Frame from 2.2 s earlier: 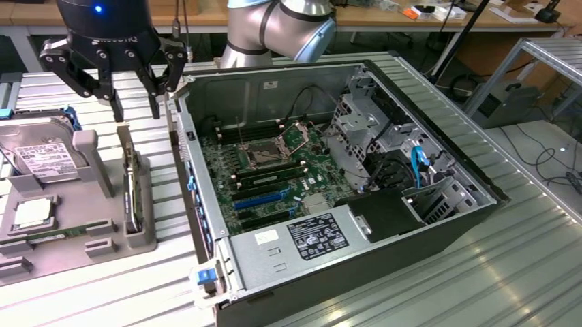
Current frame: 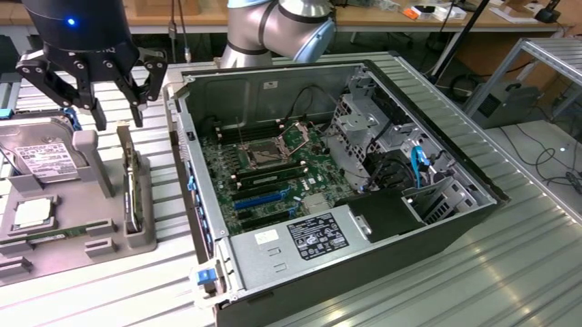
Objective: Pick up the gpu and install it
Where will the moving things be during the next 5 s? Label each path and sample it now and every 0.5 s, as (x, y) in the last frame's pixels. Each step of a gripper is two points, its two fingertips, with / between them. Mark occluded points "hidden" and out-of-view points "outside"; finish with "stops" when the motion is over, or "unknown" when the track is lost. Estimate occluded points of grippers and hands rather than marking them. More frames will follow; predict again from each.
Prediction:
gripper: (138, 122)/(105, 125) (136, 123)/(102, 126) (134, 124)/(100, 127) (131, 126)/(98, 130) (130, 128)/(97, 131) (130, 129)/(97, 132) (129, 130)/(96, 134) (128, 131)/(95, 135) (127, 133)/(94, 136) stops

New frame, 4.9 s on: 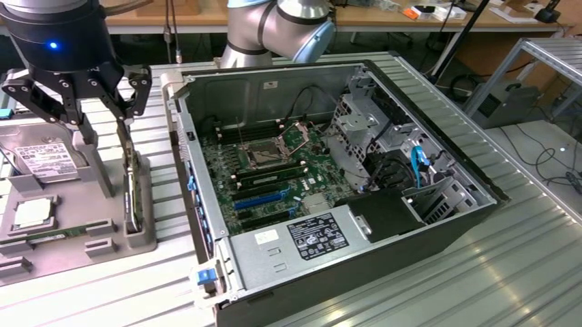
gripper: (125, 135)/(92, 138) (125, 136)/(92, 139) (124, 137)/(91, 140) (123, 138)/(90, 142) (122, 139)/(90, 143) (121, 140)/(88, 144) (120, 141)/(87, 145) stops

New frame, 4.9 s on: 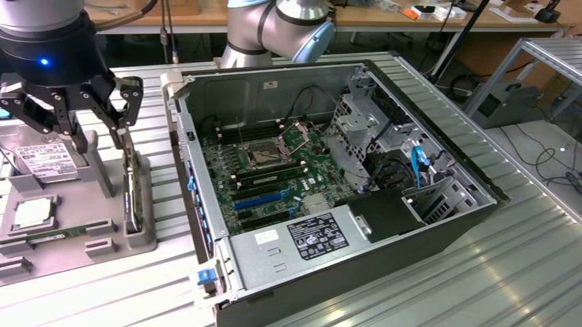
gripper: (118, 144)/(86, 148) (118, 146)/(86, 149) (120, 149)/(88, 152) (120, 150)/(88, 154) (120, 151)/(89, 155) (121, 152)/(89, 155) (121, 153)/(90, 156) (121, 154)/(90, 157) stops

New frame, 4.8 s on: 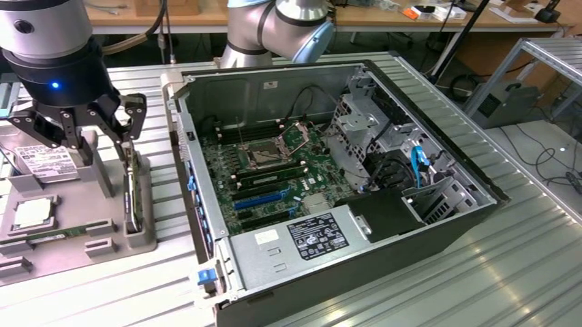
gripper: (122, 156)/(91, 160) (123, 157)/(92, 161) (123, 158)/(92, 162) (123, 159)/(93, 163) (125, 160)/(94, 164) (128, 161)/(98, 164) (132, 163)/(102, 167) (133, 166)/(104, 170) (134, 168)/(105, 172) stops

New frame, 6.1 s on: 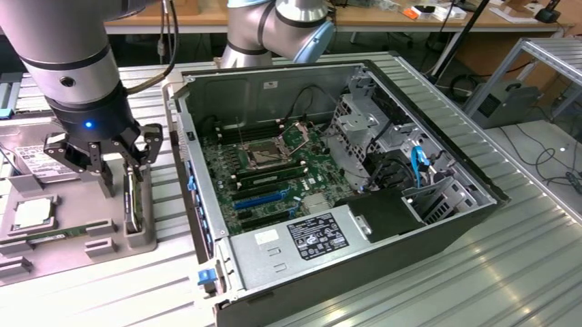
gripper: (138, 176)/(111, 180) (141, 179)/(114, 183) (143, 181)/(116, 185) (144, 184)/(118, 188) (145, 186)/(119, 191) (146, 188)/(120, 192) (146, 188)/(120, 192) (139, 190)/(127, 191) stops

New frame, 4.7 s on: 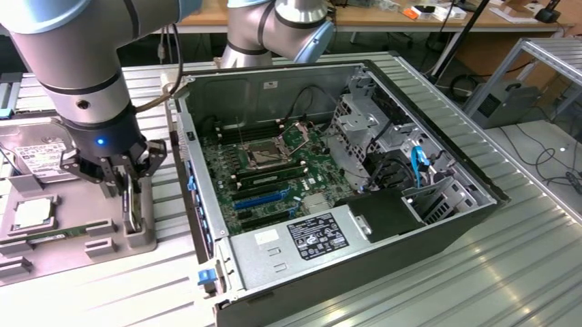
graphics card with metal bracket: (131, 188) (130, 186) (129, 184) (129, 183) (128, 182) (128, 181) (127, 180) (127, 178) (126, 177) stops
gripper: (138, 188)/(127, 190) (138, 186)/(126, 188) (137, 184)/(125, 186) (136, 183)/(124, 184) (136, 181)/(124, 183) (135, 180)/(124, 182) (135, 178)/(123, 180) (135, 177)/(122, 179) stops

